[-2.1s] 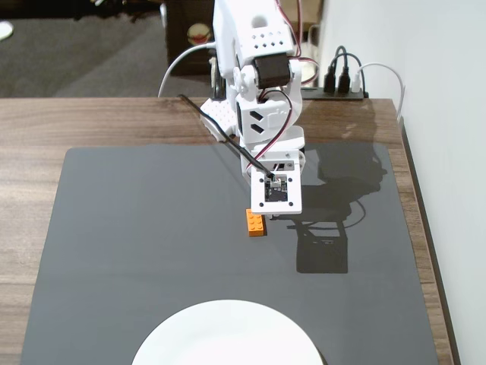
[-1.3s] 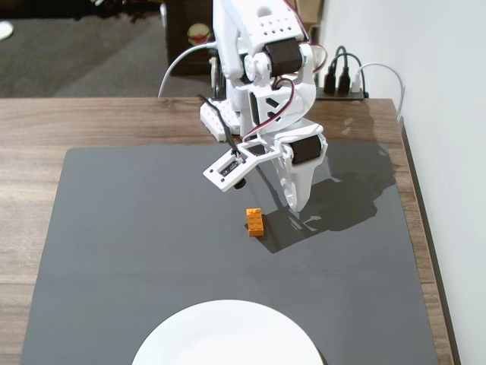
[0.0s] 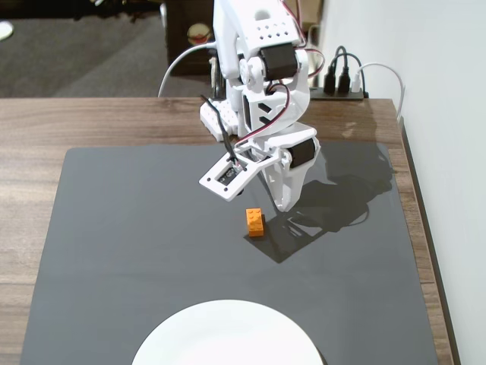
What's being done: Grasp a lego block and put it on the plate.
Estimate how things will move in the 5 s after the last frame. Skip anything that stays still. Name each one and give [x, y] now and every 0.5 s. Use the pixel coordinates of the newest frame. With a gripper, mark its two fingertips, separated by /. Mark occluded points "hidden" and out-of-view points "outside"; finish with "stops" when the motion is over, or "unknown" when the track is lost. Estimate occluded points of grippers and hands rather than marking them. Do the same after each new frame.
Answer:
gripper: [284, 211]/[284, 211] [276, 213]/[276, 213] [271, 212]/[272, 212] [261, 203]/[261, 203] [247, 184]/[247, 184] [233, 181]/[233, 181] [233, 185]/[279, 184] [230, 196]/[283, 195] [241, 214]/[292, 213] [243, 221]/[287, 221] [244, 223]/[254, 223]

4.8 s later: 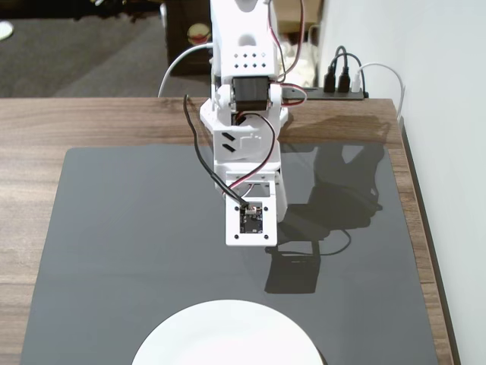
orange lego brick: hidden hidden hidden [246, 187] [230, 214] [222, 277] [221, 323] [229, 344] [232, 353] stops
gripper: [243, 223]/[270, 223] [244, 224]/[253, 224] [243, 210]/[253, 210] [241, 182]/[251, 182] [212, 218]/[223, 219] [198, 286]/[209, 287] [218, 329]/[229, 330] [222, 340]/[233, 341] [225, 337]/[257, 340] [234, 284]/[261, 287] [261, 211]/[261, 211]

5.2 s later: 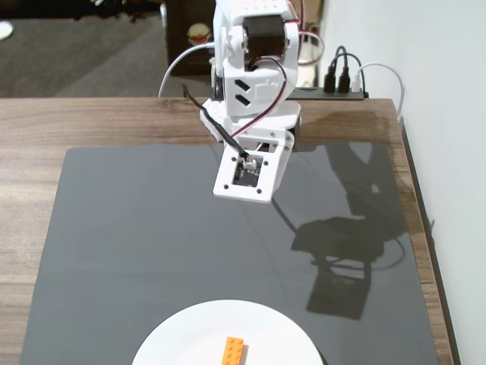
gripper: [259, 201]/[260, 201] [261, 192]/[261, 192] [243, 186]/[243, 186] [233, 183]/[233, 183] [234, 178]/[234, 179] [234, 177]/[234, 177] stops

